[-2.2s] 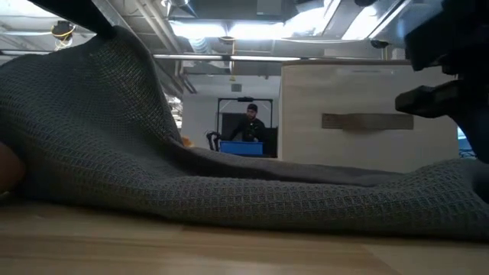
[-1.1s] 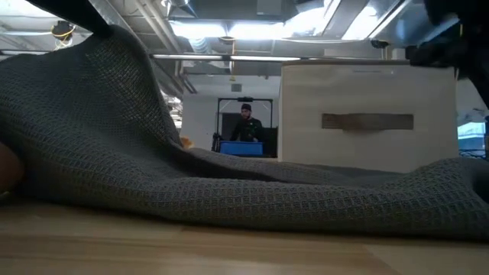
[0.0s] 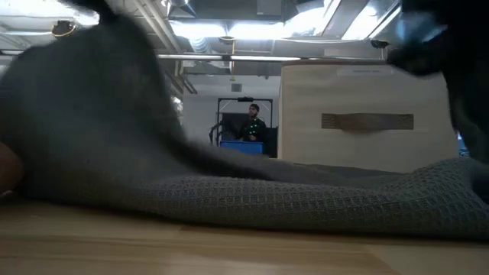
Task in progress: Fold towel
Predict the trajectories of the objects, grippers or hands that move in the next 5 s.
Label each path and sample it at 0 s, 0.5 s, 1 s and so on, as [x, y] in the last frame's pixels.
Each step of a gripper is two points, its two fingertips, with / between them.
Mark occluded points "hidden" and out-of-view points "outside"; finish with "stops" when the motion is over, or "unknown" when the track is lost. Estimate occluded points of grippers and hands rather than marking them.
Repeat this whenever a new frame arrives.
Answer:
gray waffle towel: [222, 157] [321, 84] [298, 69] [238, 60] [259, 53] [259, 49] [265, 48] [271, 46] [279, 42] [271, 53] [252, 65]
robot's left gripper: [116, 11]/[116, 11] outside outside outside outside outside outside outside outside outside outside
robot's right gripper: [464, 125]/[462, 125] outside outside outside outside outside outside outside outside outside outside

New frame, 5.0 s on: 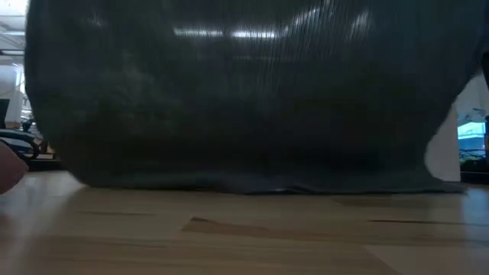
gray waffle towel: [252, 65] [249, 68] [279, 65] [269, 57] [264, 53] [221, 63] [252, 92] [246, 99] [245, 104] [257, 106] [254, 110]

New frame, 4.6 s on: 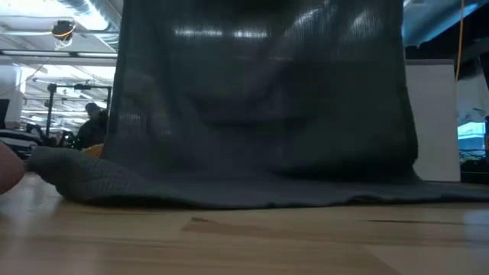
gray waffle towel: [260, 107] [252, 111] [244, 123] [244, 148] [244, 177] [244, 198] [240, 201] [250, 172] [262, 149] [260, 152] [264, 160]
robot's left gripper: outside outside outside outside [142, 154]/[142, 154] [96, 199]/[96, 199] outside outside outside outside outside
robot's right gripper: outside outside outside [427, 51]/[426, 51] [461, 170]/[460, 170] outside outside outside outside outside outside

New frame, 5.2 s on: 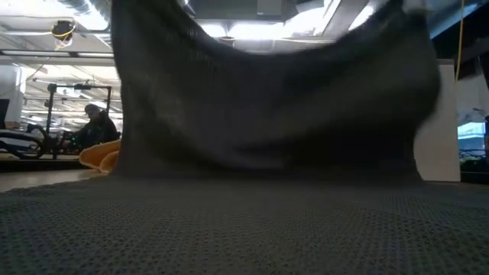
gray waffle towel: [267, 164] [264, 176] [267, 166] [265, 164] [262, 164] [260, 164] [261, 179] [262, 193] [264, 208] stops
robot's left gripper: outside [78, 16]/[78, 16] [35, 21]/[35, 21] outside [15, 28]/[14, 27] outside outside outside outside [23, 206]/outside [49, 169]/[22, 164]
robot's right gripper: outside outside outside outside outside outside outside outside outside outside/[466, 149] outside/[478, 195]

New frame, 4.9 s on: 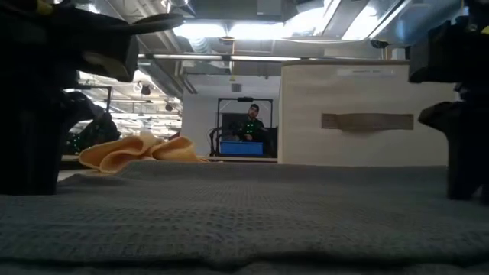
gray waffle towel: [264, 206] [264, 206] [264, 206] [264, 206] [264, 206] [264, 206] [264, 206] [264, 205] [267, 190] [274, 163] [289, 132]
robot's left gripper: [40, 202]/[16, 207] outside [84, 99]/[55, 82] [155, 153]/[136, 156] [127, 190]/[102, 200] [115, 192]/[87, 203] [115, 193]/[86, 204] [111, 199]/[87, 209] [99, 205]/[97, 206] [114, 145]/[114, 145] [145, 56]/[145, 56]
robot's right gripper: outside/[461, 202] outside outside outside/[481, 133] outside outside outside outside outside outside outside

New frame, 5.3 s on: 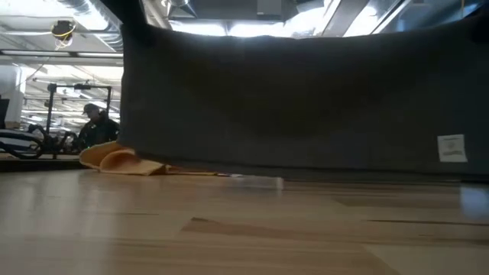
gray waffle towel: [309, 105] [306, 103] [310, 108] [306, 128] [285, 156] [264, 184] [260, 191] stops
robot's left gripper: [148, 41]/[148, 41] [117, 33]/[117, 33] [150, 29]/[150, 29] [96, 120]/[95, 120] [6, 175]/outside [79, 79]/[46, 65] [122, 163]/[114, 170] [103, 183]/[97, 192] [160, 121]/[155, 124] [234, 98]/[233, 92] [232, 151]/[231, 152]
robot's right gripper: [480, 37]/[480, 37] outside [457, 19]/[457, 19] outside outside outside [432, 173]/[416, 170] outside/[472, 200] outside/[484, 109] outside outside

